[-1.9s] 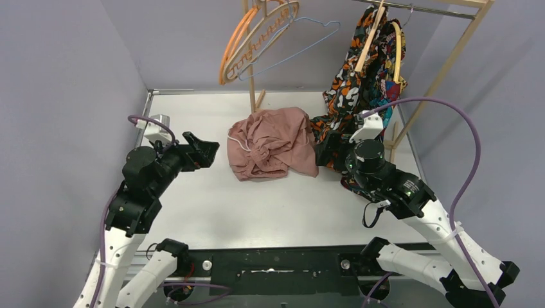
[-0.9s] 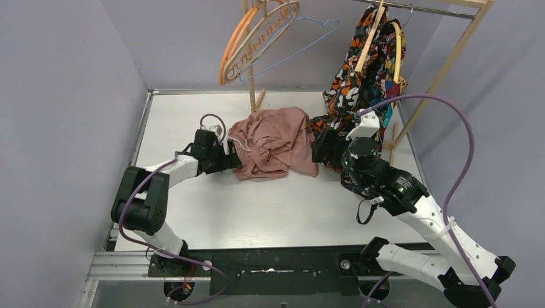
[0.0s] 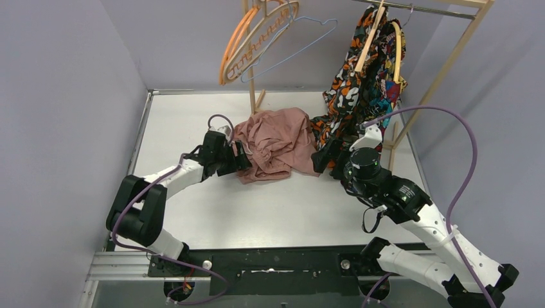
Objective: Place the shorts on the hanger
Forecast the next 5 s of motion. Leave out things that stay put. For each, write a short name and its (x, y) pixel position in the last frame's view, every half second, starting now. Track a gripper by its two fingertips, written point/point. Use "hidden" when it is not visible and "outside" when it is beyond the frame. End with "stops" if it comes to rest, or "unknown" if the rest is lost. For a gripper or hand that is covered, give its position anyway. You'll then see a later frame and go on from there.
pink shorts: (274, 145) (274, 145) (270, 156) (266, 166) (264, 169) (264, 170) (269, 169) (278, 166) (282, 185) (281, 196) (281, 196)
robot's left gripper: (237, 169)/(252, 165) (245, 176)/(245, 176) (234, 170)/(234, 170) (229, 182)/(229, 182) (228, 183)/(228, 183) (227, 183)/(227, 183) (226, 182)/(226, 182) (221, 143)/(221, 143) (231, 174)/(231, 174) (220, 173)/(231, 170) (235, 202)/(247, 202)
robot's right gripper: (312, 155)/(336, 159) (313, 159)/(334, 163) (299, 158)/(319, 160) (272, 167)/(286, 166) (242, 171)/(256, 165) (251, 175)/(261, 169) (289, 170)/(289, 170) (323, 144)/(323, 144) (317, 167)/(317, 167) (303, 179)/(303, 179) (301, 177)/(301, 177)

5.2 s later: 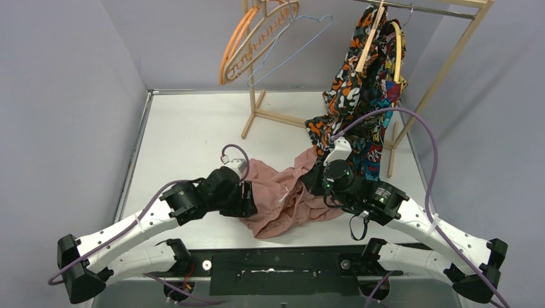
pink shorts: (281, 196) (281, 196) (281, 195) (281, 190) (280, 182) (274, 205) stops
robot's left gripper: (244, 210)/(256, 212) (255, 225)/(268, 230) (249, 222)/(260, 225) (251, 207)/(251, 207) (228, 133)/(228, 133) (250, 175)/(250, 175) (253, 191)/(257, 191) (238, 149)/(257, 152) (240, 98)/(265, 103) (255, 65)/(269, 68) (269, 70)/(272, 71)
robot's right gripper: (301, 177)/(301, 177) (303, 177)/(303, 177) (306, 177)/(306, 177) (313, 179)/(313, 179) (341, 127)/(341, 127) (319, 174)/(319, 174) (317, 187)/(317, 187) (320, 184)/(320, 184) (316, 186)/(316, 186) stops

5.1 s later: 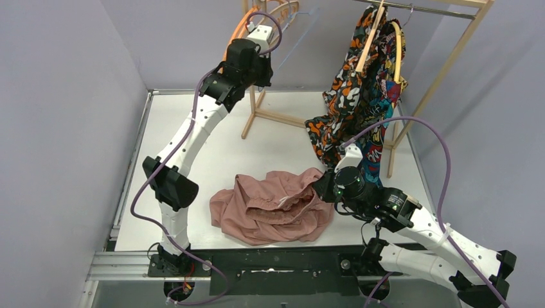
pink shorts: (272, 208) (273, 208) (273, 208) (273, 208) (274, 208) (275, 207) (278, 205) (283, 203) (286, 200) (302, 194) (304, 196)
blue wire hanger: (288, 36) (286, 33) (282, 31) (275, 32) (257, 75) (257, 133) (264, 168) (267, 178) (276, 173) (281, 168) (279, 176)
robot's left gripper: (272, 71)/(272, 71) (276, 68)/(276, 68) (274, 63)/(274, 63) (261, 74)/(261, 74) (235, 120)/(235, 120) (228, 177)/(228, 177) (233, 200)/(233, 200) (235, 205)/(235, 205) (245, 197)/(245, 197) (248, 194)/(248, 194) (244, 197)/(244, 197)
robot's right gripper: (313, 184)/(313, 184) (313, 183)/(313, 183) (311, 182)/(311, 182) (314, 178)/(314, 178) (313, 174)/(313, 174) (321, 166)/(321, 166) (327, 161)/(327, 161) (335, 159)/(335, 159) (329, 159)/(329, 159) (318, 149)/(318, 149) (286, 149)/(286, 149)

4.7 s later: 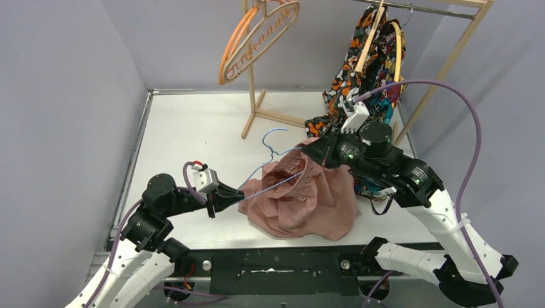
pink shorts: (303, 194) (304, 197) (307, 200) (311, 204) (310, 208) (314, 216) (315, 206) (310, 202) (307, 203) stops
blue wire hanger: (278, 173) (280, 178) (280, 182) (280, 185) (279, 187) (284, 183) (294, 155) (289, 147) (282, 149) (278, 152) (277, 156)
robot's left gripper: (245, 195)/(245, 195) (245, 196)/(245, 196) (246, 197)/(246, 197) (246, 200)/(246, 200) (246, 201)/(246, 201) (233, 172)/(241, 183) (219, 160)/(227, 162) (241, 183)/(246, 182) (249, 182)/(252, 179) (255, 188)/(259, 184) (262, 188)/(263, 186)
robot's right gripper: (302, 149)/(302, 149) (279, 154)/(281, 153) (281, 159)/(291, 148) (288, 176)/(296, 150) (277, 184)/(279, 169) (287, 182)/(287, 181) (305, 156)/(305, 154) (297, 150)/(298, 148) (290, 151)/(290, 150) (286, 154)/(287, 153) (285, 156)/(286, 155)

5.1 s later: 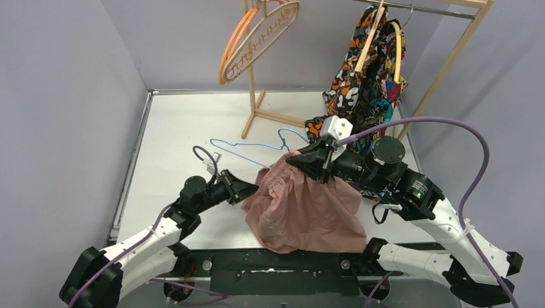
pink shorts: (304, 207) (306, 208) (303, 207) (295, 199) (282, 187) (281, 194) (282, 202) (275, 205) (268, 209) (275, 207) (274, 209)
blue wire hanger: (278, 157) (294, 166) (295, 170) (285, 162) (268, 150) (263, 161) (257, 173) (251, 181) (246, 184) (240, 182) (236, 184)
robot's left gripper: (261, 187)/(261, 187) (244, 173)/(244, 173) (235, 154)/(235, 154) (221, 144)/(221, 144) (234, 145)/(234, 145) (232, 150)/(237, 154) (232, 154)/(237, 165) (240, 167)/(243, 180) (242, 179)/(242, 179) (235, 174)/(235, 174) (229, 174)/(229, 174)
robot's right gripper: (287, 158)/(287, 157) (303, 170)/(304, 169) (306, 175)/(306, 174) (296, 162)/(297, 161) (273, 147)/(274, 146) (269, 161)/(270, 159) (261, 172)/(262, 170) (255, 180)/(256, 178) (251, 179)/(251, 177) (281, 174)/(281, 170) (289, 179)/(290, 175)

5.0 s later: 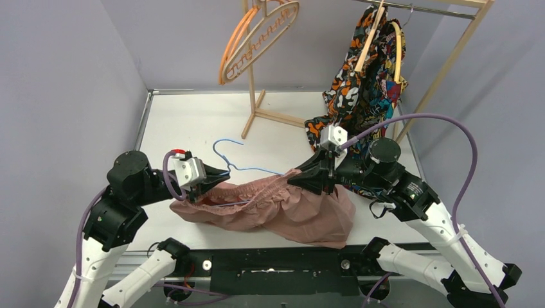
pink shorts: (274, 209) (268, 209) (262, 208) (264, 211) (266, 216) (270, 218) (274, 219) (274, 219) (272, 210) (264, 188) (221, 123)
blue wire hanger: (237, 184) (236, 183) (238, 180) (239, 187) (252, 195) (262, 195) (267, 197) (268, 194) (268, 179) (250, 142) (206, 66)
robot's left gripper: (230, 175)/(230, 175) (225, 175)/(225, 175) (230, 176)/(230, 176) (234, 180)/(234, 180) (223, 173)/(228, 197) (220, 187)/(223, 213) (221, 197)/(223, 212) (225, 205)/(225, 205) (222, 196)/(222, 196) (208, 170)/(209, 170) (177, 116)/(177, 116)
robot's right gripper: (288, 179)/(289, 175) (289, 182)/(292, 166) (268, 174)/(271, 151) (251, 182)/(251, 180) (266, 190)/(266, 190) (279, 191)/(279, 191) (284, 193)/(284, 192) (284, 192)/(284, 192) (296, 193)/(301, 168) (312, 185)/(325, 153) (321, 177)/(337, 149)

